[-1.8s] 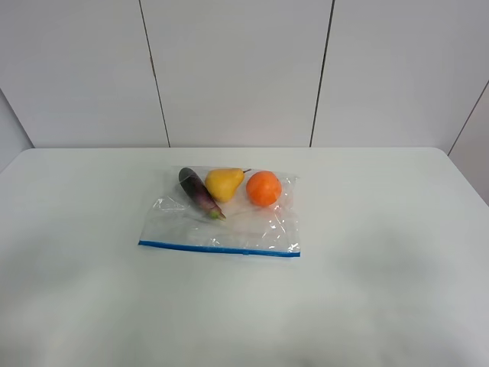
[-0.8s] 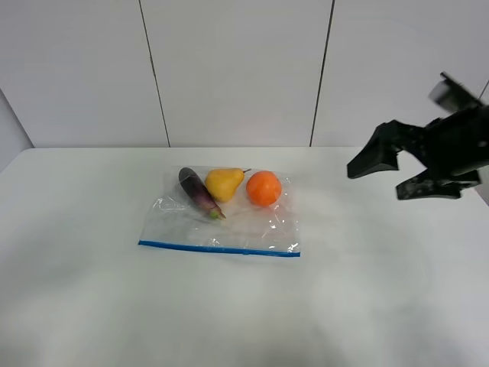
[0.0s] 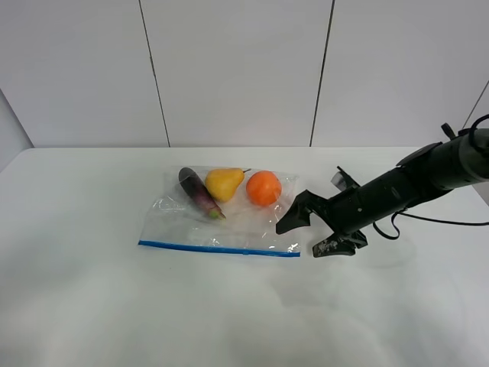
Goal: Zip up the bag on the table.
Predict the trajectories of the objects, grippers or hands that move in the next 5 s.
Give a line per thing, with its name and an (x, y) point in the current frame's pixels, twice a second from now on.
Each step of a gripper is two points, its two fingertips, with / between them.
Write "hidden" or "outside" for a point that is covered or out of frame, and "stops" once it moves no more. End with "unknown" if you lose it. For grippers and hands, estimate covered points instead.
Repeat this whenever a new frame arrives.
clear zip bag with blue seal: (222, 212) (222, 212) (222, 212) (222, 212) (222, 212) (221, 212) (221, 211) (220, 209) (219, 209) (219, 209) (218, 196)
right gripper: (277, 230)/(313, 252) (272, 231)/(306, 254) (270, 232)/(303, 255) (266, 231)/(298, 255) (258, 235)/(291, 258) (255, 240)/(284, 259) (260, 243)/(276, 256) (265, 248)/(268, 251) (265, 253)/(268, 256) (264, 255)/(268, 259) (266, 233)/(268, 236)

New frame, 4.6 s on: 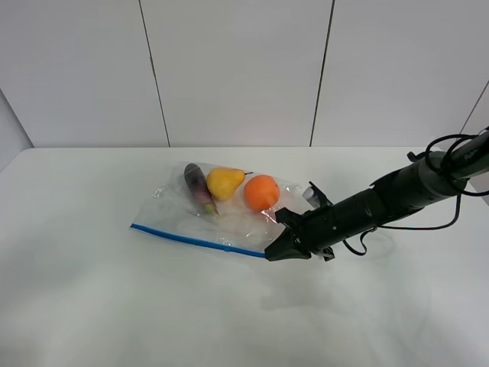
clear zip bag with blue seal: (219, 209) (218, 195) (216, 184) stops
yellow pear: (225, 183) (229, 181) (232, 180) (233, 180) (234, 180) (235, 180) stops
left gripper: outside outside outside (65, 86)/(106, 122) (155, 107)/(170, 165) (203, 145)/(208, 195) (226, 177)/(227, 208) (229, 189)/(229, 201) (229, 195)/(229, 198) (230, 194)/(230, 197) (223, 187)/(223, 190)
right gripper: (264, 255)/(267, 258) (266, 230)/(268, 233) (266, 210)/(269, 214) (266, 209)/(268, 213) (265, 208)/(268, 212) (265, 208)/(267, 211) (265, 207)/(267, 211) (265, 207)/(267, 211) (265, 207)/(267, 211) stops

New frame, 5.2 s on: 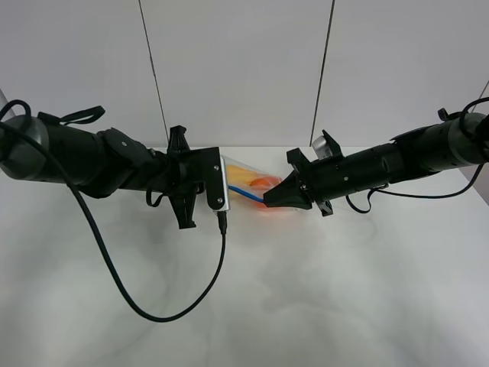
purple eggplant: hidden (209, 176) (203, 179) (202, 180) (200, 182) stops
yellow pear: (238, 180) (237, 180) (231, 183) stops
left gripper: (216, 181)/(216, 184) (192, 168)/(192, 171) (155, 158)/(155, 161) (149, 158)/(149, 161) (134, 155)/(132, 165) (107, 148)/(99, 158) (112, 137)/(86, 142) (112, 156)/(73, 160) (90, 193)/(41, 198) (67, 234)/(12, 235) (44, 287)/(0, 284)

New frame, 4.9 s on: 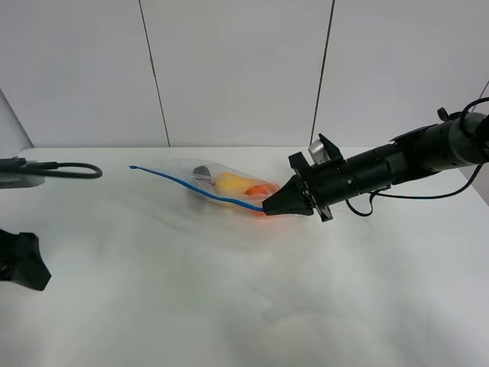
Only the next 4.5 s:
clear zip bag with blue seal: (215, 187) (215, 187) (215, 192) (214, 204) (214, 217) (216, 226) stops
purple eggplant: (200, 185) (200, 185) (200, 187) (200, 192) (200, 197) stops
right gripper: (263, 209)/(265, 213) (263, 209)/(265, 213) (263, 210)/(270, 216) (263, 213)/(282, 226) (271, 210)/(303, 226) (319, 190)/(363, 191) (357, 190)/(406, 190) (397, 207)/(442, 208) (442, 257)/(467, 258) (482, 300)/(487, 302)

